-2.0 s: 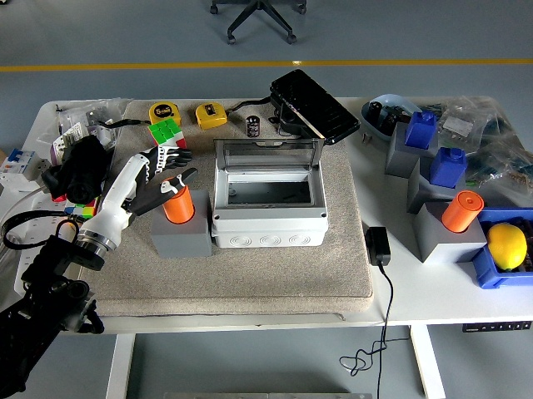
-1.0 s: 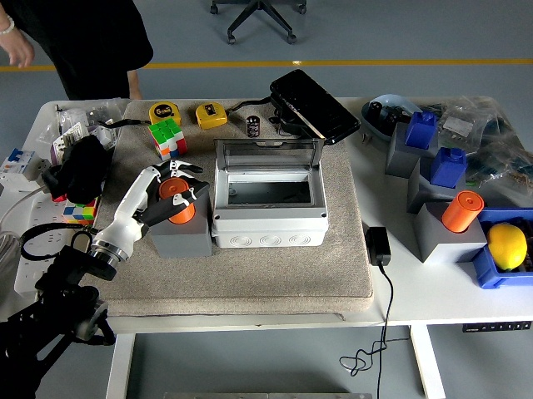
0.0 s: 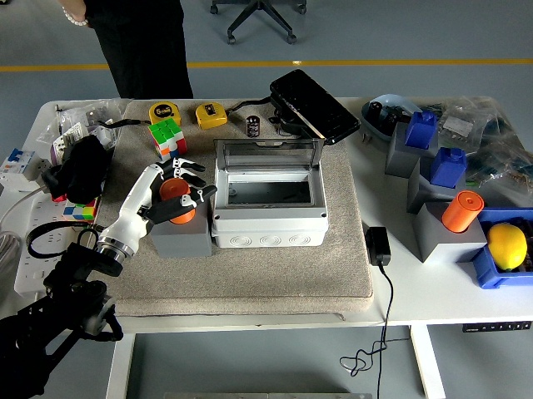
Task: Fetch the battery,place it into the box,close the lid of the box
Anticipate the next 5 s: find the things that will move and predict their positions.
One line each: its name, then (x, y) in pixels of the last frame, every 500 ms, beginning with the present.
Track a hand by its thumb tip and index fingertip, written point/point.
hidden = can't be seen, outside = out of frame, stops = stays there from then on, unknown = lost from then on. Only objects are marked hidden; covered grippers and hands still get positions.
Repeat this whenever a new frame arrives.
orange cylindrical battery: (178, 200) (178, 200) (179, 200) (179, 200) (185, 194) (221, 181) (261, 182) (284, 189) (284, 192) (276, 195) (270, 198)
white and black robot hand: (216, 189)/(204, 170) (217, 195)/(202, 174) (221, 198)/(203, 178) (221, 194)/(198, 182) (227, 184)/(204, 176) (273, 193)/(248, 173) (315, 207)/(292, 174) (335, 216)/(315, 179) (332, 216)/(312, 180) (326, 215)/(307, 177) (332, 209)/(315, 172)
human hand with bracelet on the left: (90, 23)/(95, 32) (82, 10)/(85, 18) outside outside outside outside outside outside (145, 60)/(142, 69) (144, 65)/(141, 74) (144, 66)/(142, 75)
human hand with watch on the right: outside outside (218, 7)/(224, 11) (236, 33)/(239, 44) (252, 67)/(254, 81) (251, 96)/(256, 114) (251, 125)/(260, 142) (254, 139)/(263, 152) (253, 140)/(261, 156) (253, 142)/(261, 159) (253, 142)/(262, 161)

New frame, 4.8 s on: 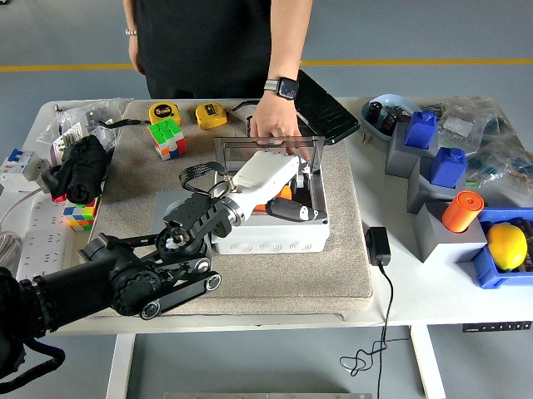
orange cylindrical battery: (271, 199) (270, 198) (278, 201) (283, 204) stops
transparent hinged box lid: (270, 155) (270, 155) (270, 155) (270, 155) (270, 159) (270, 176) (270, 192) stops
white and black robot hand: (326, 214)/(309, 175) (341, 201)/(323, 169) (317, 153)/(301, 123) (297, 138)/(279, 109) (292, 166)/(271, 139) (300, 186)/(280, 163) (274, 154)/(260, 138) (181, 71)/(176, 66) (95, 47)/(90, 48) (82, 53)/(77, 53) (75, 56)/(69, 57)
human hand with bracelet on the left: (144, 66)/(142, 75) (145, 67)/(142, 76) (145, 67)/(143, 76) (145, 68)/(144, 77) (145, 68)/(144, 77) (146, 64)/(145, 72) (148, 57)/(147, 65) outside outside outside outside
human hand with watch on the right: (253, 142)/(261, 160) (253, 142)/(262, 162) (253, 141)/(263, 164) (253, 140)/(263, 165) (253, 140)/(263, 163) (253, 140)/(263, 159) (237, 127)/(245, 142) (212, 108)/(218, 116) outside outside outside

